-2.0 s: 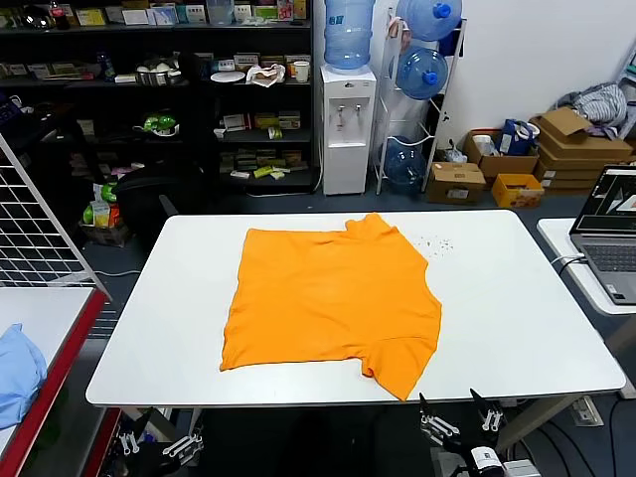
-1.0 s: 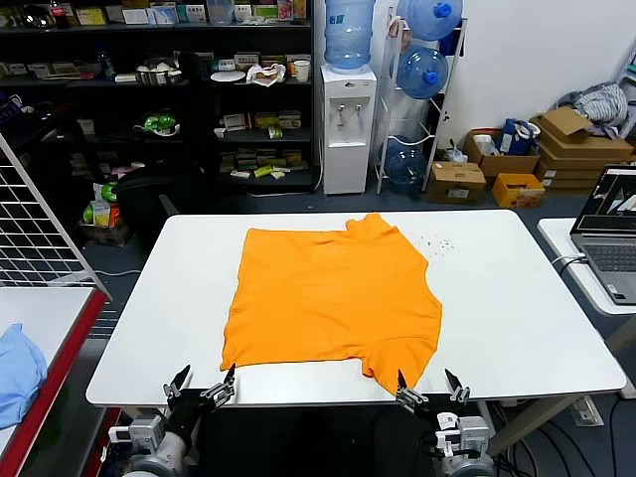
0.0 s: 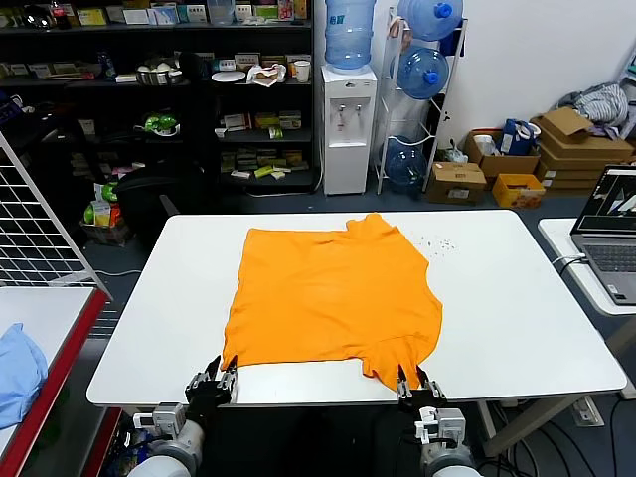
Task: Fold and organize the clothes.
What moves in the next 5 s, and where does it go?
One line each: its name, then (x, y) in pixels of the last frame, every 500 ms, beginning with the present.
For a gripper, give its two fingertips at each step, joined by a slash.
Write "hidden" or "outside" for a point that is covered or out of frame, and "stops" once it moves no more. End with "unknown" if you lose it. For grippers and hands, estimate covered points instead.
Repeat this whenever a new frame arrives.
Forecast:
orange T-shirt: (335, 298) (338, 308) (341, 318) (342, 319) (340, 305) (340, 299) stops
robot's left gripper: (221, 358)/(237, 358) (228, 360)/(231, 360) (224, 371)/(226, 371) (228, 379)/(230, 379) (229, 339)/(231, 339) (236, 310)/(238, 310) (223, 304)/(245, 304) (217, 334)/(254, 334) (217, 344)/(253, 343) (219, 347)/(254, 346) (232, 347)/(246, 347)
robot's right gripper: (414, 360)/(401, 360) (416, 360)/(412, 360) (436, 375)/(432, 375) (441, 350)/(437, 350) (426, 304)/(423, 304) (409, 288)/(402, 287) (433, 283)/(403, 281) (460, 307)/(421, 307) (459, 323)/(422, 322) (449, 327)/(426, 326) (441, 328)/(437, 327)

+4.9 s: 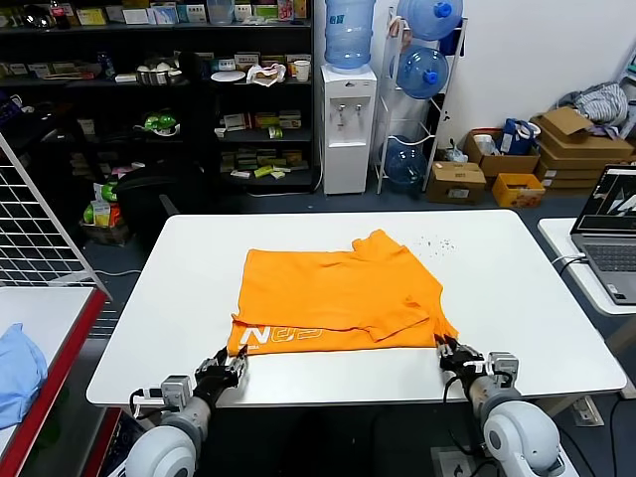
orange T-shirt: (340, 299) (339, 302) (339, 310) (343, 326) (346, 336) stops
robot's left gripper: (230, 347)/(248, 347) (238, 349)/(240, 349) (232, 356)/(234, 356) (230, 382)/(233, 382) (224, 375)/(241, 375) (210, 323)/(247, 322) (233, 282)/(265, 279) (237, 271)/(268, 268) (235, 273)/(266, 272) (245, 276)/(258, 276) (252, 276)/(254, 276)
robot's right gripper: (442, 328)/(436, 327) (443, 329)/(439, 328) (455, 351)/(452, 351) (473, 372)/(470, 372) (478, 334)/(455, 334) (465, 267)/(426, 264) (432, 247)/(399, 243) (423, 254)/(391, 251) (411, 263)/(386, 261) (399, 264)/(392, 264) (399, 258)/(397, 258)

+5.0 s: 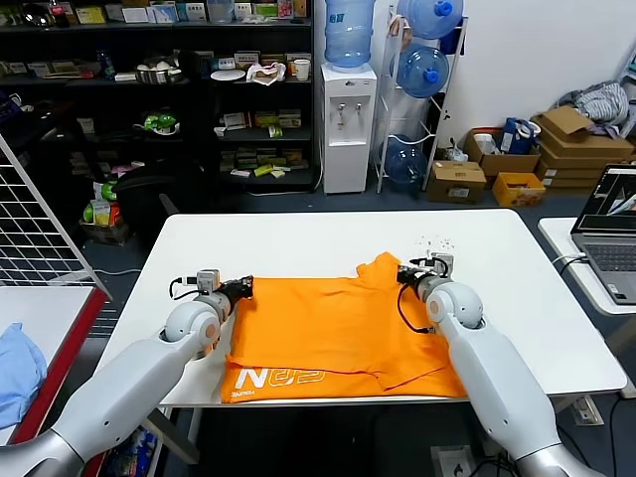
orange T-shirt: (346, 337) (346, 339) (346, 344) (348, 355) (349, 358) (349, 358) (349, 358) (349, 358) (349, 358) (335, 357) (313, 355)
robot's left gripper: (252, 276)/(254, 276) (247, 271)/(249, 271) (244, 284)/(246, 284) (239, 309)/(241, 310) (234, 328)/(246, 330) (220, 338)/(253, 342) (220, 344)/(256, 345) (230, 347)/(252, 347) (240, 351)/(243, 351) (241, 347)/(244, 347) (214, 338)/(217, 338)
robot's right gripper: (399, 258)/(397, 258) (409, 259)/(406, 259) (422, 272)/(420, 271) (431, 296)/(428, 296) (451, 312)/(430, 312) (471, 315)/(431, 315) (476, 317)/(436, 317) (477, 319)/(436, 319) (477, 319)/(436, 319) (474, 317)/(433, 316) (466, 311)/(427, 311)

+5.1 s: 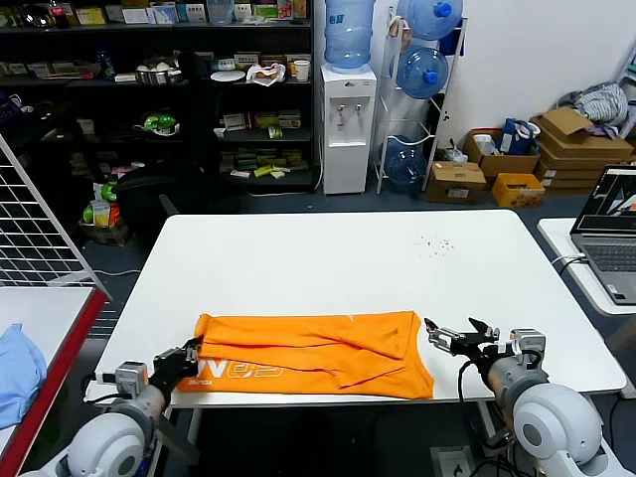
orange T-shirt: (308, 355) (240, 345) (225, 344) (252, 343) (268, 344) stops
robot's left gripper: (205, 335)/(208, 335) (139, 309)/(142, 309) (118, 312)/(121, 312) (217, 314)/(220, 313) (285, 314)/(287, 314) (292, 314)/(304, 312) (245, 312)/(278, 307) (212, 319)/(243, 321) (201, 324)/(231, 327) (209, 328)/(234, 332) (225, 335)/(232, 336)
robot's right gripper: (464, 309)/(425, 309) (456, 306)/(417, 306) (458, 309)/(418, 308) (473, 318)/(432, 315) (478, 321)/(436, 317) (476, 321)/(435, 318) (470, 322)/(429, 319) (472, 324)/(432, 321) stops

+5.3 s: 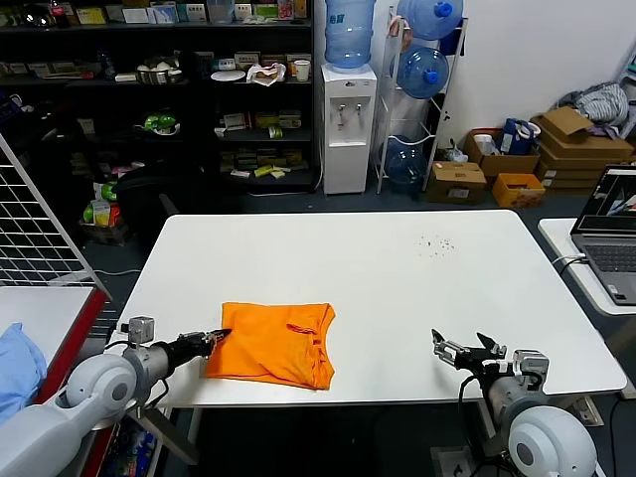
orange T-shirt: (271, 344) (249, 332) (186, 321) (152, 315) (146, 315) (221, 312) (289, 306) (321, 305) (342, 305) stops
robot's left gripper: (230, 329)/(232, 329) (216, 308)/(218, 308) (149, 299)/(151, 299) (118, 289)/(120, 289) (122, 289)/(125, 289) (233, 293)/(235, 293) (333, 286)/(335, 286) (369, 281)/(371, 280) (370, 274)/(385, 271) (279, 254)/(311, 247) (182, 302)/(224, 303)
robot's right gripper: (474, 325)/(434, 321) (470, 316)/(429, 314) (458, 310)/(419, 310) (452, 311)/(413, 311) (450, 314)/(411, 314) (460, 324)/(420, 322) (467, 324)/(426, 320) (474, 321)/(432, 317) (477, 310)/(435, 308) (491, 302)/(447, 304) (523, 312)/(474, 315)

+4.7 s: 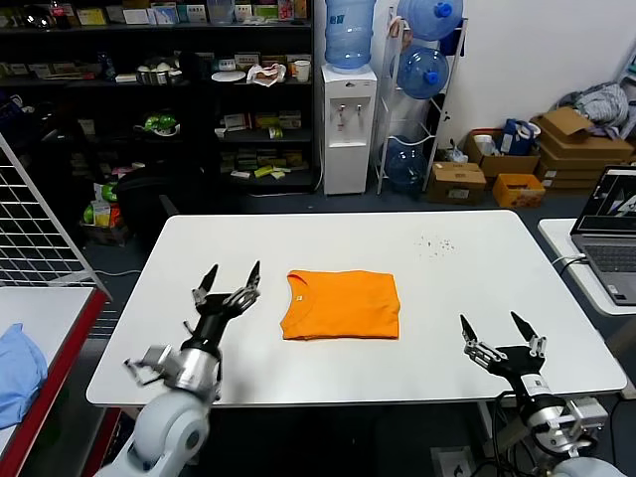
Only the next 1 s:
robot's left gripper: (226, 260)/(261, 257) (171, 330)/(215, 332) (158, 374)/(205, 380)
robot's right gripper: (507, 303)/(461, 305) (530, 320)/(480, 322) (536, 351)/(484, 353)

